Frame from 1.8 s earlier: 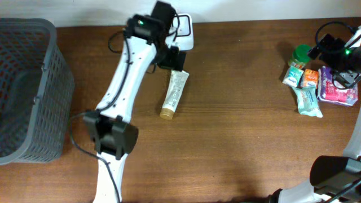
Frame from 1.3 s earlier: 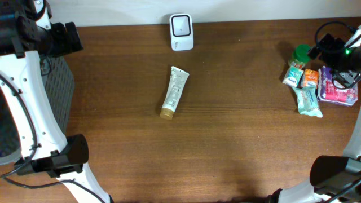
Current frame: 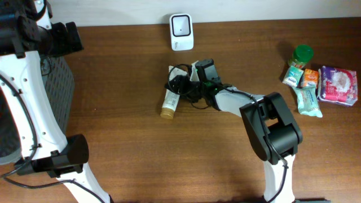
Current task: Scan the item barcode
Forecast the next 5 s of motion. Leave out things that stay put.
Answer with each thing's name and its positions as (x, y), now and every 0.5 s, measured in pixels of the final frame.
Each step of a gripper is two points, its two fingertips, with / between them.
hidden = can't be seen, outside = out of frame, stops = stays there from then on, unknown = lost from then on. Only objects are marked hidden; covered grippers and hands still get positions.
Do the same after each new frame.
white tube with gold cap: (173, 92) (194, 96) (209, 99) (210, 99) (209, 99) (196, 77) (193, 61) (193, 63) (193, 67) stops
robot's right gripper: (166, 87)/(176, 93) (177, 91)/(177, 92) (200, 89)/(220, 97) (209, 86)/(222, 92) (210, 94)/(210, 94) (185, 86)/(186, 86) (197, 50)/(197, 50) (197, 54)/(198, 54) (198, 58)/(198, 58) stops

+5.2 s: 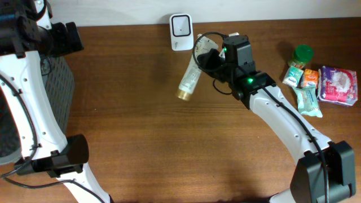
white tube with gold cap: (195, 68) (211, 87) (219, 99) (219, 99) (215, 100) (206, 103) (198, 83) (191, 58) (185, 36) (185, 32) (186, 27)
robot's right gripper: (201, 57)/(201, 57) (208, 83)/(215, 82) (204, 91)/(229, 88) (202, 102)/(226, 97) (220, 97)/(221, 97) (196, 102)/(197, 102) (207, 96)/(223, 98) (204, 106)/(216, 102) (178, 21)/(179, 21) (191, 16)/(192, 16) (185, 24)/(185, 24)

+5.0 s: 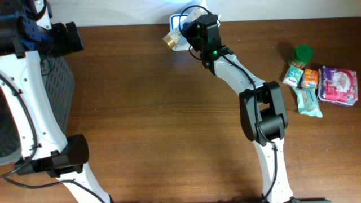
white tube with gold cap: (186, 27) (253, 36) (297, 80) stops
jar with green lid: (301, 56) (299, 54) (293, 50) stops
robot's right gripper: (185, 24)/(185, 24) (303, 53)/(304, 53) (308, 68)/(332, 81) (310, 93)/(339, 110) (281, 123)/(305, 140) (248, 119)/(273, 119) (246, 129)/(273, 124) (247, 125)/(275, 117) (247, 126)/(275, 119) (252, 124)/(282, 120) (254, 124)/(283, 120)

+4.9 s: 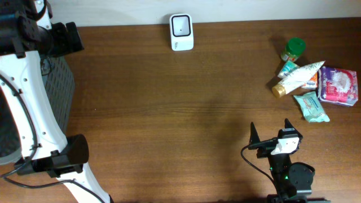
robot's left gripper: (45, 53)/(79, 42) (45, 53)/(79, 42) (48, 53)/(81, 41) (100, 94)/(134, 95) (111, 128)/(139, 131) (106, 125)/(135, 129) (91, 130)/(121, 128) stops

